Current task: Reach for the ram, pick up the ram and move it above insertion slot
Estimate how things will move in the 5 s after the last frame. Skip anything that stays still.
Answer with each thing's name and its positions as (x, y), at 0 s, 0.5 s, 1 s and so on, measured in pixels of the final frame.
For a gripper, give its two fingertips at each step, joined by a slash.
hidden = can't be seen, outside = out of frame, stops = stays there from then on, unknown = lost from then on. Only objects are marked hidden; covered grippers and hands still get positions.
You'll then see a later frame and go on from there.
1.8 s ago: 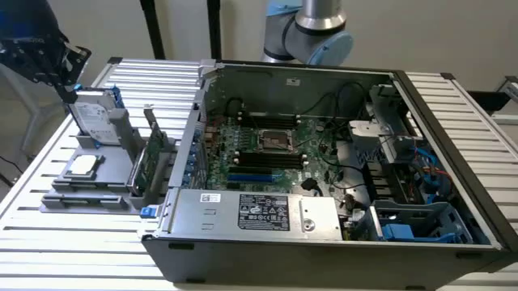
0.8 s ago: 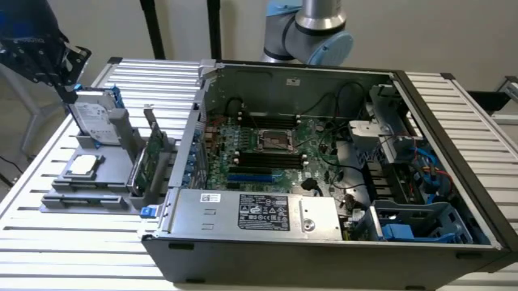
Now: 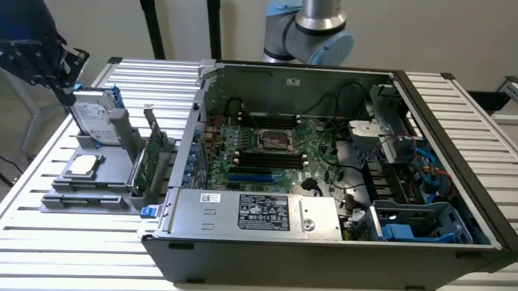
gripper: (71, 103)/(71, 103) (67, 108)/(67, 108) (62, 115)/(61, 115) (56, 123)/(56, 123) stops

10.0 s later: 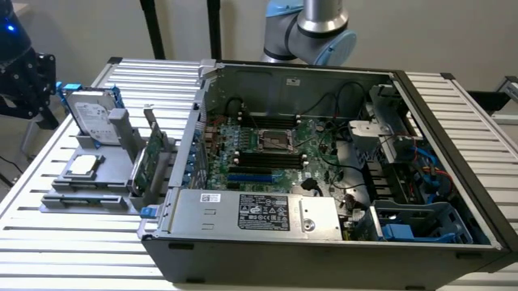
gripper: (52, 127)/(51, 127) (52, 128)/(52, 128) (51, 131)/(51, 131) (52, 133)/(52, 133) (52, 135)/(52, 136) (53, 135)/(49, 142) (57, 134)/(47, 150) (60, 137)/(48, 156) (62, 142)/(51, 161) (64, 148)/(53, 167) (66, 152)/(55, 172)

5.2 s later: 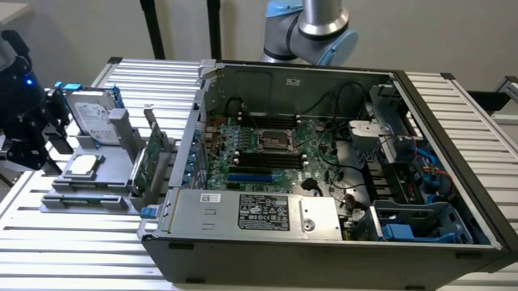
gripper: (67, 154)/(56, 173) (69, 158)/(59, 177) (71, 161)/(61, 181) (74, 165)/(64, 184) (76, 169)/(66, 188) (78, 172)/(69, 191) (80, 175)/(71, 194) (82, 178)/(73, 197) (84, 181)/(75, 200) (86, 184)/(78, 203) (88, 187)/(80, 206)

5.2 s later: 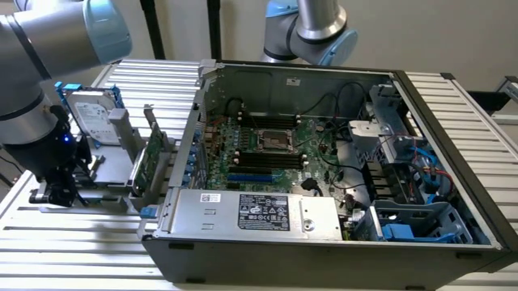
green RAM stick: (84, 200) (84, 200) (84, 200) (84, 200) (84, 200) (82, 198) (77, 193) (73, 188) (69, 183) (65, 178) (65, 168)
gripper: (89, 188)/(81, 207) (90, 191)/(82, 209) (91, 192)/(83, 210) (90, 198)/(87, 206) (89, 199)/(87, 205) (89, 201)/(88, 203) (87, 199)/(87, 201) (82, 193)/(81, 195) (77, 186)/(76, 188) (73, 178)/(72, 180) (72, 170)/(71, 172)

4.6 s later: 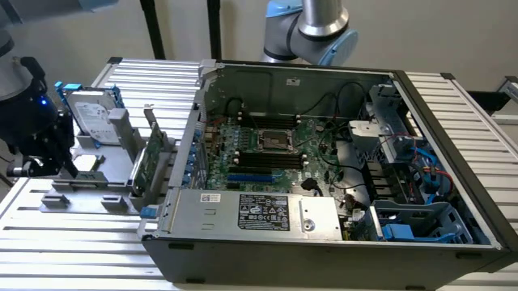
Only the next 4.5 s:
green RAM stick: (64, 176) (65, 166) (69, 157) (78, 147) (86, 136) (93, 125) (101, 113) (113, 103) (129, 97) (146, 93)
gripper: (72, 177)/(71, 179) (72, 169)/(71, 171) (78, 160)/(78, 162) (86, 150)/(85, 151) (95, 138)/(94, 140) (105, 127)/(104, 129) (115, 114)/(114, 116) (128, 103)/(127, 105) (142, 96)/(142, 98) (160, 93)/(159, 95)

